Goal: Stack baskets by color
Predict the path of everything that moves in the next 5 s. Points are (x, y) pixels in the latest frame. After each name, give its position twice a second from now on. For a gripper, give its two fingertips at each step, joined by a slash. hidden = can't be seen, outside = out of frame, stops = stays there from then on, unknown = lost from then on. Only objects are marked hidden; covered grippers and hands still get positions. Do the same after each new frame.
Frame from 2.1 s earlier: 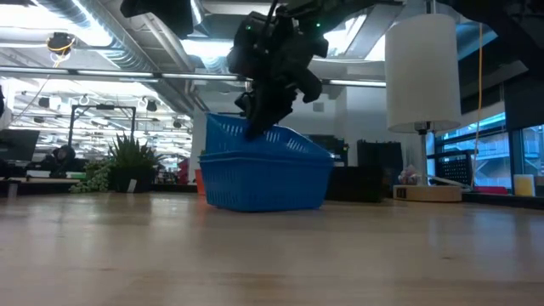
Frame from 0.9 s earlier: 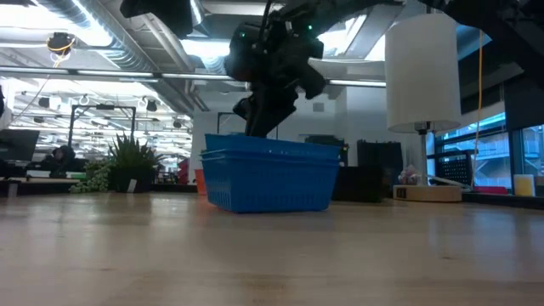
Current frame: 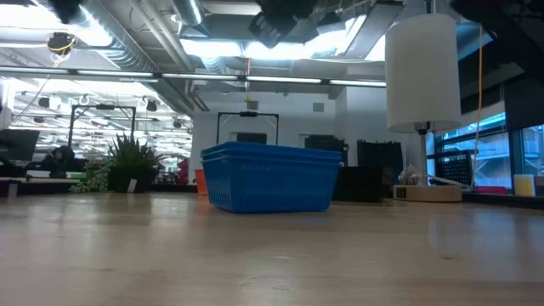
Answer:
red plastic basket: hidden hidden hidden hidden hidden hidden hidden hidden (139, 86) (182, 88) (227, 115)
robot's left gripper: (71, 25)/(75, 18) outside outside outside outside outside outside outside (47, 110)/(47, 110) (168, 90)/(168, 90) (214, 117)/(214, 117)
robot's right gripper: (279, 9)/(272, 17) outside outside outside outside outside outside outside outside (329, 46)/(330, 47) (334, 46)/(337, 45)

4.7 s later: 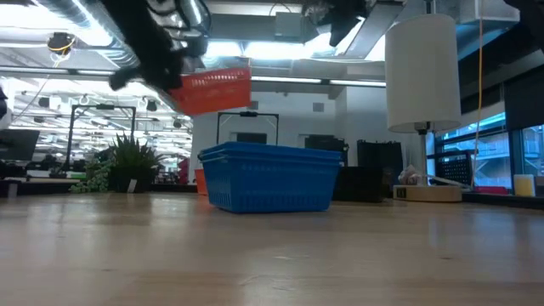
red plastic basket: (231, 181) (231, 181) (230, 181) (210, 181) (185, 182) (175, 182) stops
red plastic basket: (210, 90) (239, 132) (233, 148) (212, 152) (187, 153) (177, 159) (176, 168) (174, 177) stops
robot's left gripper: (186, 98)/(186, 98) (213, 138)/(213, 138) (205, 152)/(205, 152) (202, 163)/(202, 163) (175, 163)/(175, 163) (147, 155)/(147, 155) (144, 155)/(151, 154) (153, 110)/(159, 108) (153, 97)/(158, 94) stops
robot's right gripper: (331, 46)/(333, 47) (334, 46)/(337, 45) (334, 46)/(336, 46) (334, 46)/(335, 46) (334, 46)/(335, 46) (333, 46)/(335, 46) (332, 45)/(333, 45) outside outside outside outside

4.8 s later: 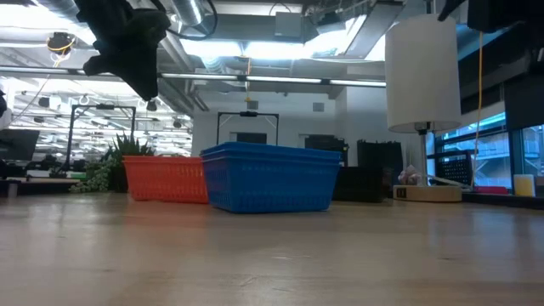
red plastic basket: (174, 181) (174, 181) (174, 181) (174, 181) (174, 181) (174, 181) (174, 181) (174, 181) (174, 181) (174, 181) (239, 182)
red plastic basket: (174, 177) (174, 177) (174, 177) (174, 177) (174, 177) (174, 177) (174, 177) (174, 177) (174, 177) (174, 177) (239, 178)
red plastic basket: hidden hidden hidden hidden hidden hidden hidden (482, 52) (305, 28) (297, 38) (289, 55)
robot's left gripper: (154, 96)/(158, 94) (154, 97)/(158, 94) (153, 97)/(158, 94) (153, 97)/(158, 94) (153, 97)/(158, 94) (153, 97)/(158, 94) (153, 97)/(158, 94) (147, 101)/(151, 98) (136, 125)/(142, 124) (132, 167)/(138, 167) (188, 171)/(194, 169)
robot's right gripper: outside outside outside outside outside outside outside (444, 94)/(444, 94) (282, 24)/(282, 24) (280, 35)/(280, 35) (280, 41)/(280, 41)

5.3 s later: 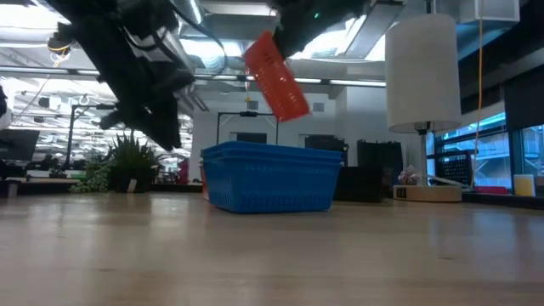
red plastic basket: (276, 77) (270, 113) (263, 139) (254, 151) hidden hidden hidden hidden hidden hidden hidden
robot's left gripper: (177, 148)/(183, 146) (161, 119)/(166, 116) (159, 118)/(164, 115) (155, 120)/(160, 118) (155, 121)/(160, 118) (154, 114)/(158, 110) (149, 86)/(150, 83) (143, 24)/(143, 24) (125, 2)/(125, 2) (116, 4)/(116, 4) outside
robot's right gripper: (256, 62)/(256, 62) (239, 115)/(239, 115) (239, 119)/(238, 119) (229, 103)/(228, 103) (232, 146)/(232, 145) (251, 89)/(251, 89) outside outside outside outside outside

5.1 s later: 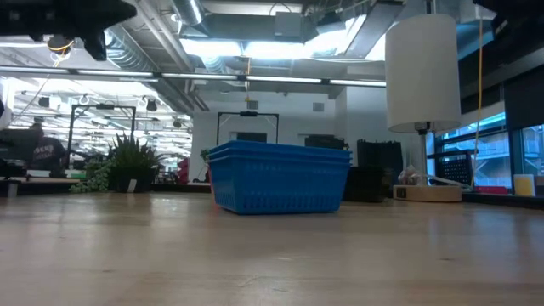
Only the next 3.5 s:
robot's left gripper: (134, 5)/(134, 5) (142, 41)/(142, 41) (143, 52)/(143, 52) stops
robot's right gripper: outside (451, 17)/(451, 17) (441, 59)/(441, 59) (442, 67)/(442, 67) stops

